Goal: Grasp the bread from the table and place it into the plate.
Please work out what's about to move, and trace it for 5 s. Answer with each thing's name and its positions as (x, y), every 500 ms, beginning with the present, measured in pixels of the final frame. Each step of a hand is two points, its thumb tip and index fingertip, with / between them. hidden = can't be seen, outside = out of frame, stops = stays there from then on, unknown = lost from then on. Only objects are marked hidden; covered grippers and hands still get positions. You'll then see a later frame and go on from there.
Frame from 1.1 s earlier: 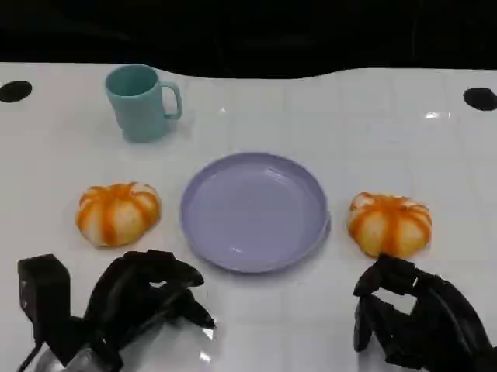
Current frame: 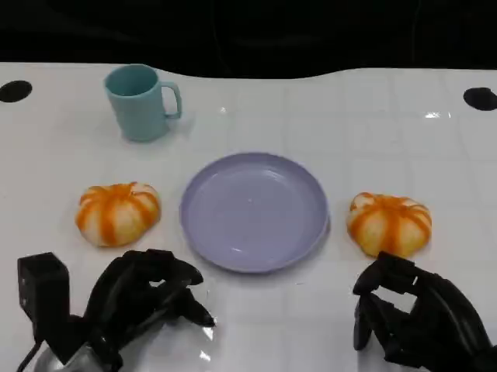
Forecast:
orange-striped bread roll: (390, 225) (390, 225) (390, 225) (390, 225) (390, 225) (388, 224) (386, 223) (383, 222) (378, 220) (377, 213) (363, 187)
right robot hand: (357, 350)/(353, 292) (354, 313)/(349, 262) (358, 285)/(349, 233) (373, 271)/(356, 204) (388, 258)/(363, 175) (386, 254)/(361, 176) (380, 253)/(356, 185) (372, 252)/(351, 191) (363, 249)/(347, 195) (359, 245)/(351, 198) (342, 217)/(343, 170)

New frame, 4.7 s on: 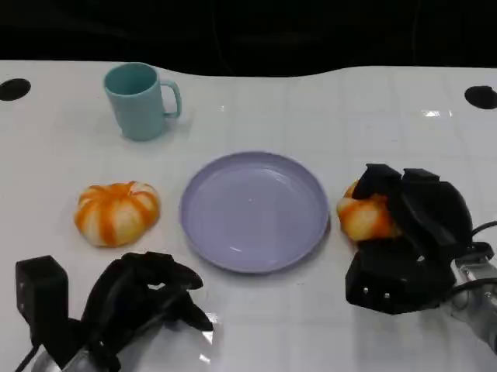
orange-striped bread roll: (377, 210) (353, 171) (292, 174) (269, 194) (225, 210) (227, 225) (228, 231) stops
left robot hand: (213, 330)/(202, 285) (213, 330)/(203, 286) (214, 330)/(204, 286) (214, 331)/(204, 287) (214, 335)/(203, 290) (214, 340)/(204, 295) (215, 343)/(205, 298) (217, 343)/(206, 297) (219, 343)/(207, 297) (218, 342)/(207, 295) (217, 339)/(206, 293)
right robot hand: (357, 244)/(353, 197) (332, 199)/(335, 153) (280, 207)/(266, 159) (258, 223)/(240, 176) (248, 219)/(225, 157) (268, 220)/(246, 163) (306, 249)/(289, 211) (343, 295)/(336, 261) (354, 324)/(355, 283) (355, 337)/(358, 294) (357, 344)/(357, 304)

